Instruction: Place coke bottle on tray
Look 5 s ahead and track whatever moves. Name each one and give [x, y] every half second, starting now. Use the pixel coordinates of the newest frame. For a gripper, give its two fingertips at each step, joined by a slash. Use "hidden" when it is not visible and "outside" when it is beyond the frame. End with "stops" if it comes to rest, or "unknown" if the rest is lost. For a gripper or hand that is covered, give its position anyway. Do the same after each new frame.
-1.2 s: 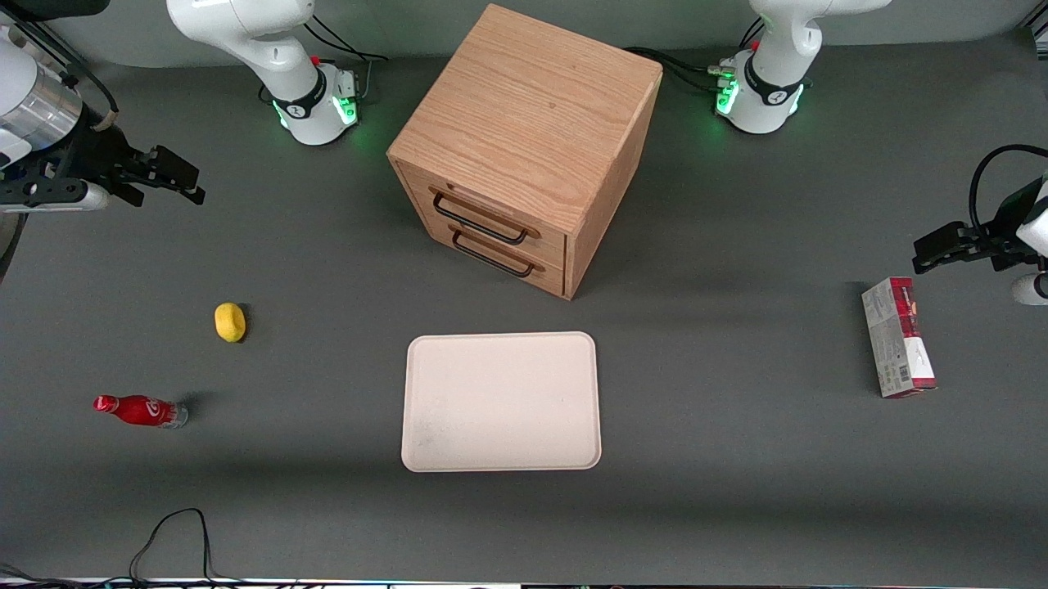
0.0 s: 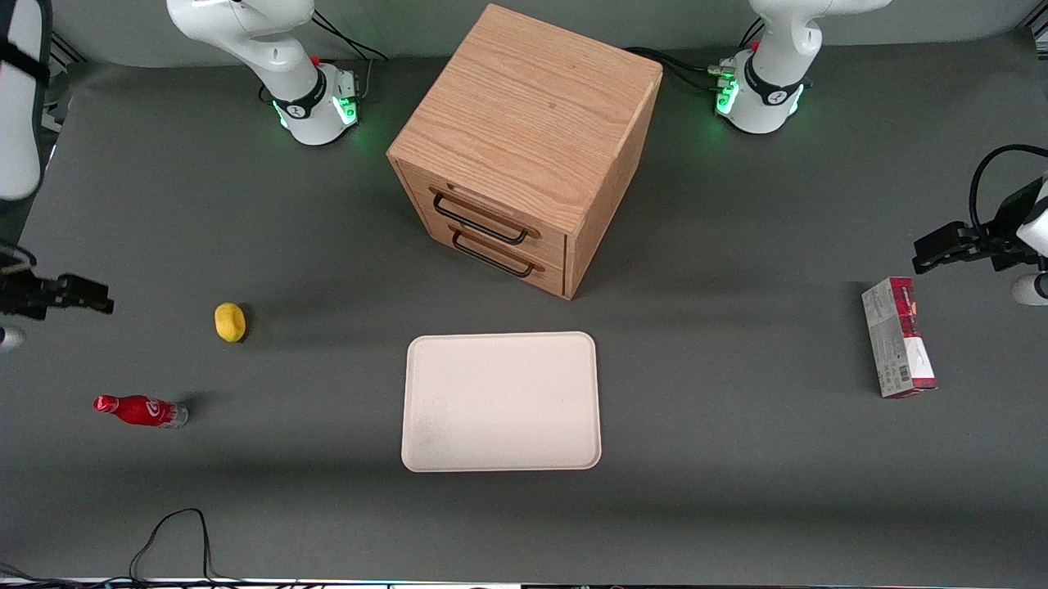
red coke bottle: [144, 411] [144, 411] [144, 411] [144, 411] [144, 411] [133, 411] [121, 386] [180, 369] [303, 377] [385, 404] [419, 420]
gripper: [48, 315]/[110, 309] [57, 372]/[113, 360] [75, 401]/[128, 387] [87, 410]/[137, 398] [106, 411]/[127, 405] [99, 419]/[116, 413] [77, 387]/[96, 382] [122, 369]/[144, 363] [271, 370]/[292, 365] [382, 407]/[402, 403] [404, 420]/[421, 416]

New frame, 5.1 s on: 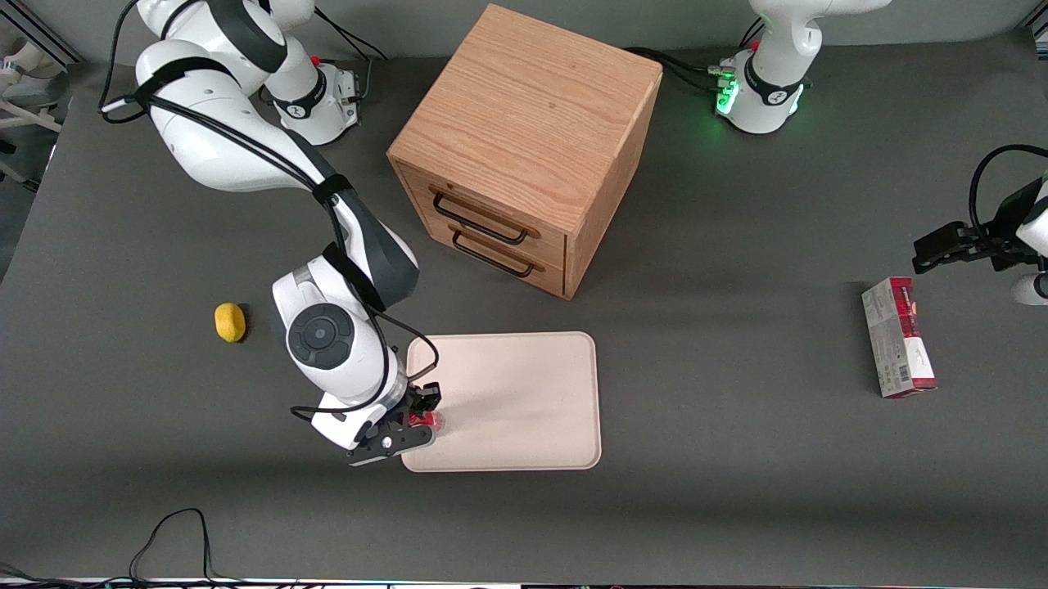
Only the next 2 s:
gripper: [405, 420]/[422, 415] [402, 425]/[427, 419] [369, 421]/[423, 409] [243, 340]/[301, 337] [167, 243]/[223, 246]

